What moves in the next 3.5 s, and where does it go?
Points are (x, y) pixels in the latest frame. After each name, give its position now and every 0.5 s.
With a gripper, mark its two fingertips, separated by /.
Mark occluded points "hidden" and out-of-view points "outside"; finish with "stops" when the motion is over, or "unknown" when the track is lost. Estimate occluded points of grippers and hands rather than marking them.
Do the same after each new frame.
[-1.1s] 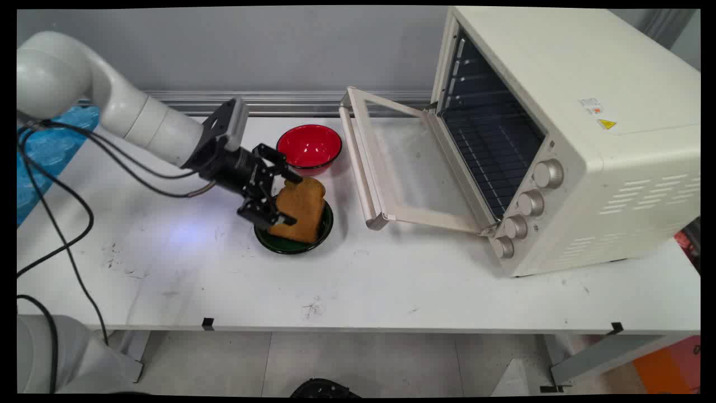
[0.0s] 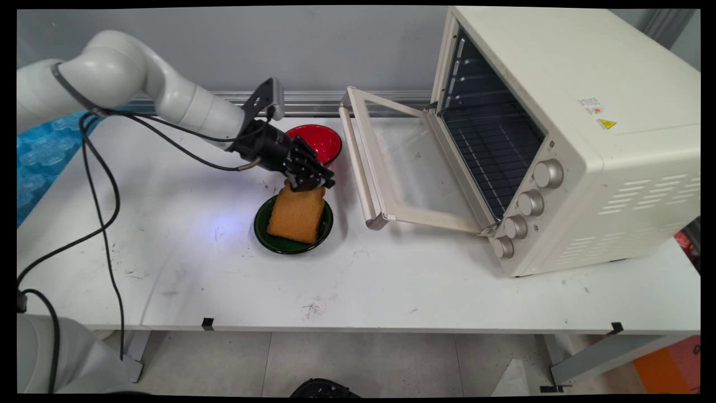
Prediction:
oven door with glass window: (408, 161) (408, 161) (408, 161) (408, 161) (408, 161) (412, 155) (421, 145) (433, 134)
black robot gripper: (333, 181)/(331, 186) (343, 180)/(341, 184) (353, 181)/(351, 186) (362, 183)/(360, 188) (371, 179)/(369, 183) (380, 169)/(378, 174) (395, 153)/(393, 157) (415, 132)/(412, 138)

